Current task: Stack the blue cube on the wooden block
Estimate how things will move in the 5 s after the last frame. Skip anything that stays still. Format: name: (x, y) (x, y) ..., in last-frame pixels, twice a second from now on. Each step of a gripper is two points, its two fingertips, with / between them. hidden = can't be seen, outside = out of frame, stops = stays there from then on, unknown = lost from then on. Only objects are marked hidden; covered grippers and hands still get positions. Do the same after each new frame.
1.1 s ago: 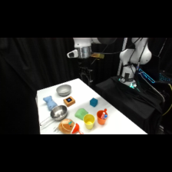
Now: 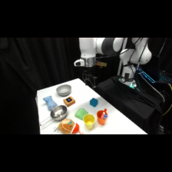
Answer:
blue cube: (94, 102) (94, 102) (94, 102) (94, 102) (94, 102) (94, 102) (93, 102) (92, 101) (90, 99) (86, 95) (79, 92)
black robot gripper: (86, 84)/(94, 88) (89, 88)/(97, 92) (91, 91)/(99, 96) (91, 94)/(99, 98) (91, 97)/(98, 101) (91, 100)/(98, 104) (91, 100)/(96, 104) (89, 99)/(94, 103) (88, 97)/(93, 101) (84, 93)/(88, 97) (77, 91)/(81, 94)

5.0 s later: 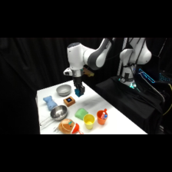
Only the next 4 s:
blue cube: (79, 92) (75, 92) (71, 93) (68, 94) (69, 97) (69, 98) stops
black robot gripper: (77, 91)/(81, 94) (73, 91)/(77, 94) (70, 91)/(73, 94) (67, 92)/(70, 95) (68, 95)/(70, 98) (69, 97)/(71, 100) (68, 96)/(71, 100) (67, 94)/(69, 101) (65, 90)/(66, 96)

